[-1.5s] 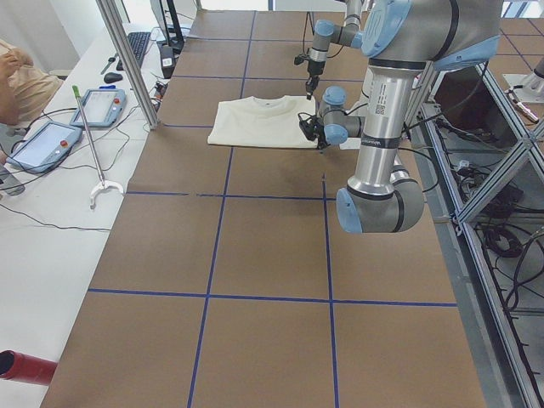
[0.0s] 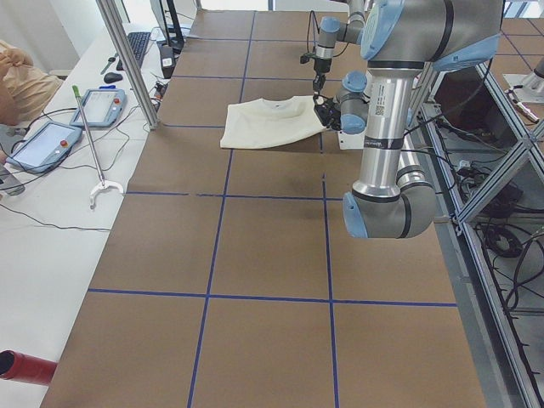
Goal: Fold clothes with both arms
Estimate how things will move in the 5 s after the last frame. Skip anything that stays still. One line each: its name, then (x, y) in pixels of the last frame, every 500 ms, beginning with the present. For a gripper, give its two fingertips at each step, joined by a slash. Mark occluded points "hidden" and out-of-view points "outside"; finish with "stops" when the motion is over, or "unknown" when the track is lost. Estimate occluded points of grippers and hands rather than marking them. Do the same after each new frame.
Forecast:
cream T-shirt: (272, 122) (273, 122) (273, 122) (267, 123) (260, 125) stops
robot's left gripper: (326, 127)/(326, 127) (336, 119)/(336, 118) (309, 100)/(309, 100) (269, 113)/(269, 113) (250, 128)/(250, 128) (236, 130)/(236, 128) (245, 143)/(244, 140) (251, 145)/(251, 145) (257, 138)/(257, 138) (275, 139)/(275, 139) (288, 136)/(288, 136)
robot's right gripper: (315, 99)/(315, 99) (323, 88)/(323, 87) (298, 76)/(299, 76) (262, 82)/(263, 82) (250, 97)/(250, 97) (245, 102)/(246, 102) stops

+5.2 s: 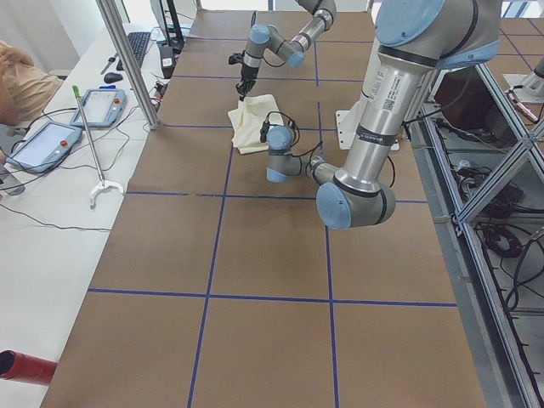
robot's left gripper: (292, 135)/(292, 135) (277, 131)/(277, 131) (259, 124)/(259, 123) (257, 121)/(257, 121) (252, 120)/(252, 120) (249, 122)/(249, 122) (237, 139)/(237, 139) (219, 199)/(219, 199) (203, 266)/(203, 266) (219, 273)/(219, 273) (225, 271)/(225, 271)
robot's right gripper: (241, 101)/(242, 101) (237, 99)/(239, 98) (236, 95)/(243, 91) (256, 111)/(259, 108) (252, 116)/(252, 116) (225, 107)/(225, 107) (218, 79)/(218, 79) (237, 40)/(237, 40) (254, 25)/(254, 25) (263, 17)/(263, 17) (267, 15)/(267, 15)

